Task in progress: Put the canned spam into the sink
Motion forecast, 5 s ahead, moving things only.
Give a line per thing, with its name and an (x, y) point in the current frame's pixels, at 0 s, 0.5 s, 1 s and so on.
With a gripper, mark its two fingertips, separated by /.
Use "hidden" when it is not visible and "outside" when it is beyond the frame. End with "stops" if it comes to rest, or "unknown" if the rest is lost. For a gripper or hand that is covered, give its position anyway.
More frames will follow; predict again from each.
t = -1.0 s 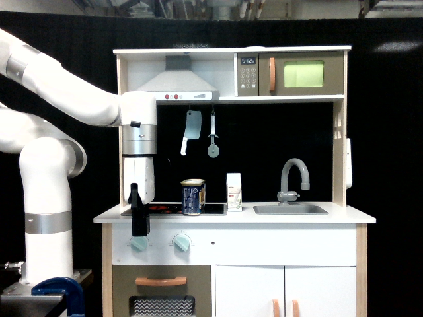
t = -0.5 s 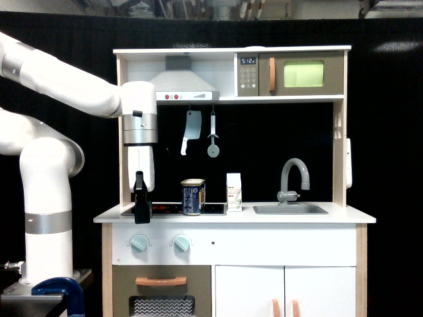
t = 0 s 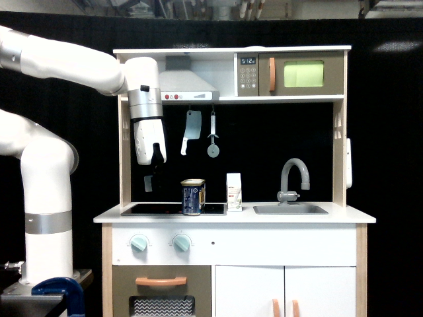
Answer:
blue spam can: (194, 197) (194, 197) (194, 197) (194, 197) (194, 197) (193, 196) (193, 196) (193, 196) (193, 196) (193, 194) (204, 184)
gripper: (152, 190)/(164, 192) (166, 186)/(196, 187) (164, 187)/(199, 187) (164, 186)/(198, 188) (167, 184)/(201, 187) (170, 182)/(203, 184) (174, 181)/(206, 184) (176, 186)/(208, 188) (191, 193)/(197, 193) (194, 188)/(194, 188) (207, 186)/(207, 186)

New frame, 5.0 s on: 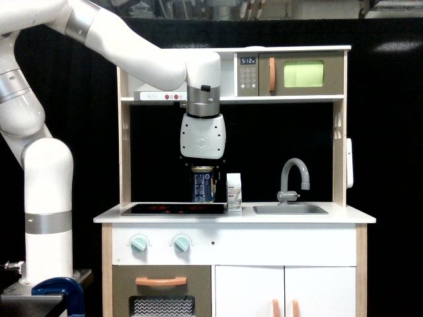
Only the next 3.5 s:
blue spam can: (204, 184) (245, 197) (269, 188) (269, 193) (269, 197) stops
gripper: (207, 186)/(207, 186) (245, 192)/(245, 192) (268, 188)/(268, 188) (270, 194)/(270, 194) (246, 180)/(272, 183) (208, 179)/(243, 182) (174, 183)/(209, 187) (162, 179)/(196, 181)

